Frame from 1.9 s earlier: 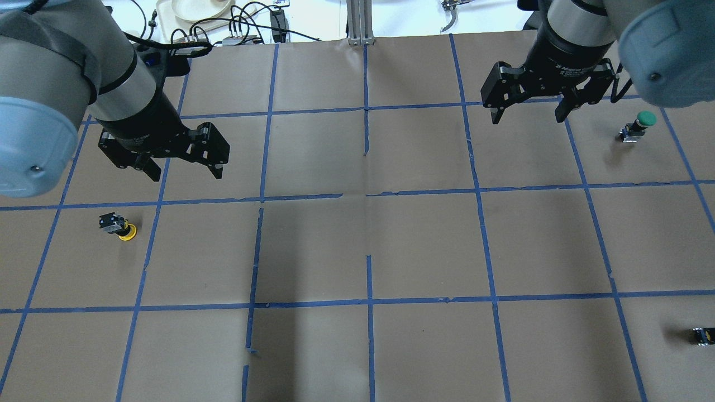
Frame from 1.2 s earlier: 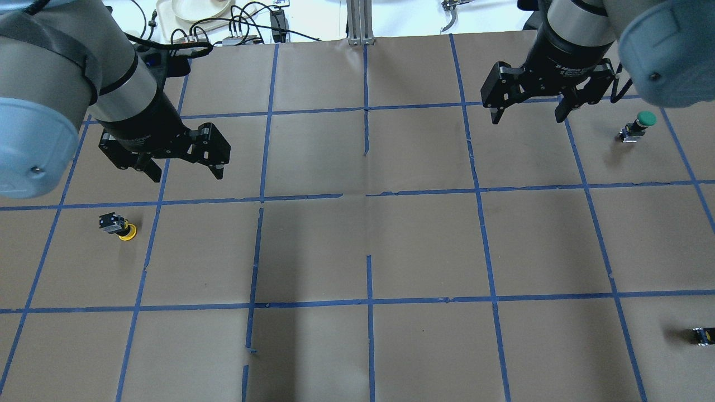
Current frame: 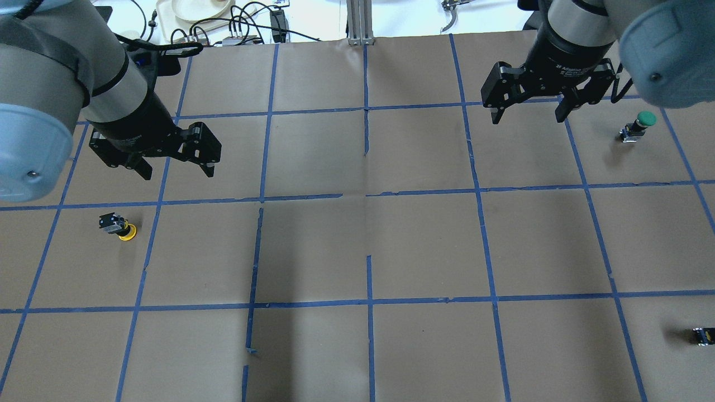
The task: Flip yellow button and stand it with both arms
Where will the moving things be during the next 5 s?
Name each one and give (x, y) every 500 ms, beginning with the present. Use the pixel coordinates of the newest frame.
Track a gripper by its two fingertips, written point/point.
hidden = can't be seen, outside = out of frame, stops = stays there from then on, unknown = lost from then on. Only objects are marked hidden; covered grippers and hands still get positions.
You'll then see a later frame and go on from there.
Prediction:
yellow push button: (117, 227) (117, 227) (117, 227) (117, 227) (117, 227) (117, 227) (117, 227) (117, 228) (119, 223) (160, 199) (246, 158)
robot's left gripper: (151, 175)/(208, 172) (110, 176)/(164, 168) (64, 188)/(113, 179) (78, 217)/(120, 204) (91, 227)/(131, 213) (96, 230)/(132, 217) (98, 230)/(130, 219) (99, 233)/(119, 226) (100, 230)/(118, 224) (146, 205)/(161, 195) (246, 160)/(256, 142)

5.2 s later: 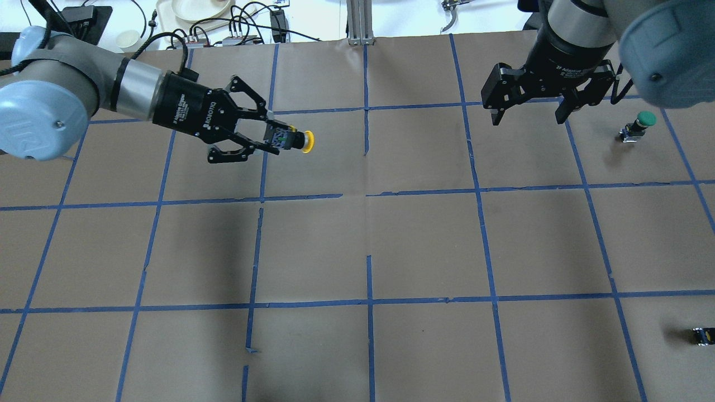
yellow push button: (288, 138) (352, 113) (371, 104) (373, 103) (374, 102) (375, 101) (376, 101) (392, 105) (396, 106) (402, 109) (406, 112)
robot's left gripper: (292, 147)/(299, 126) (346, 126)/(349, 98) (364, 120)/(366, 91) (365, 118)/(366, 89) (364, 118)/(365, 89) (364, 115)/(365, 86) (366, 116)/(368, 87) (383, 122)/(385, 92) (387, 123)/(389, 93) (392, 126)/(394, 96) (396, 130)/(399, 99)
robot's right gripper: (497, 120)/(555, 119) (497, 119)/(556, 119) (497, 119)/(556, 119) (496, 119)/(555, 119) (497, 119)/(556, 119) (501, 118)/(559, 118) (508, 111)/(566, 117) (491, 93)/(531, 133) (488, 77)/(510, 138) (483, 70)/(502, 133) (479, 67)/(494, 131)

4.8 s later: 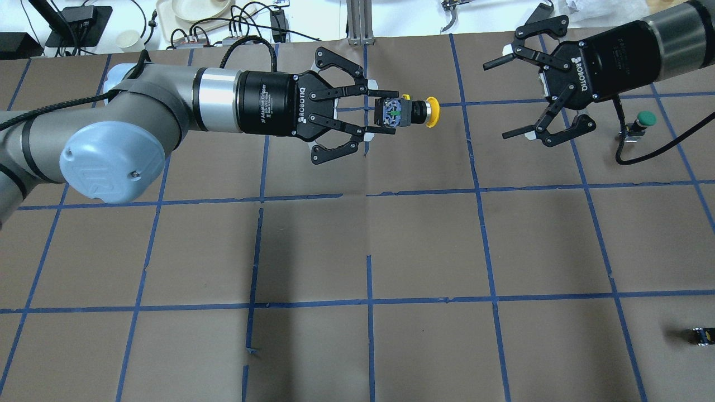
yellow push button: (406, 112) (406, 113) (406, 113) (406, 115) (406, 115) (406, 116) (406, 114) (409, 111) (448, 128) (525, 168) (598, 164)
robot's left gripper: (396, 129)/(399, 99) (396, 130)/(399, 99) (396, 130)/(399, 100) (396, 132)/(399, 102) (396, 132)/(399, 102) (396, 132)/(399, 102) (396, 131)/(398, 101) (385, 140)/(389, 81) (340, 140)/(350, 76) (251, 136)/(279, 88) (161, 134)/(211, 112)
robot's right gripper: (482, 70)/(499, 133) (475, 63)/(487, 128) (467, 52)/(473, 114) (441, 82)/(451, 140) (416, 99)/(428, 152) (413, 106)/(421, 144) (412, 104)/(417, 133) (415, 99)/(420, 127) (449, 117)/(458, 143) (524, 157)/(541, 173) (593, 157)/(615, 164)

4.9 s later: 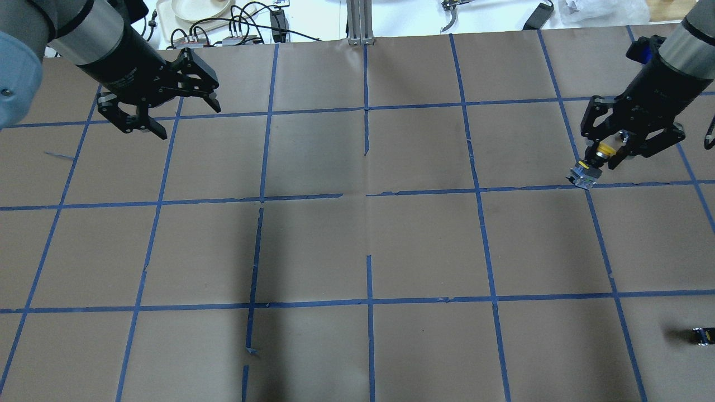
yellow push button: (592, 164) (647, 164) (684, 162) (685, 184) (686, 204) (681, 221) stops
robot's left gripper: (169, 134)/(217, 110) (137, 148)/(192, 137) (140, 159)/(196, 154) (133, 155)/(192, 155) (130, 157)/(190, 157) (123, 159)/(183, 158) (125, 158)/(185, 157) (133, 157)/(193, 154) (142, 159)/(201, 152) stops
robot's right gripper: (586, 157)/(608, 165) (647, 157)/(669, 164) (680, 156)/(703, 162) (680, 179)/(703, 185) (683, 202)/(706, 209) (676, 214)/(698, 221) (677, 214)/(699, 222) (678, 216)/(700, 223) (669, 209)/outside (687, 168)/outside (670, 123)/outside

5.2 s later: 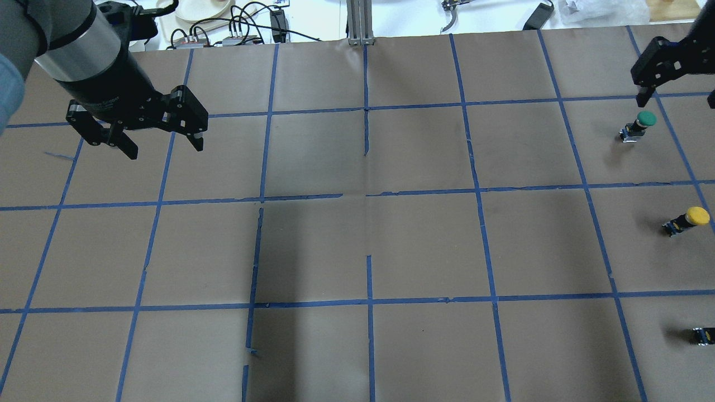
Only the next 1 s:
robot's right gripper: (641, 104)/(707, 106) (558, 107)/(627, 102) (520, 107)/(588, 105)

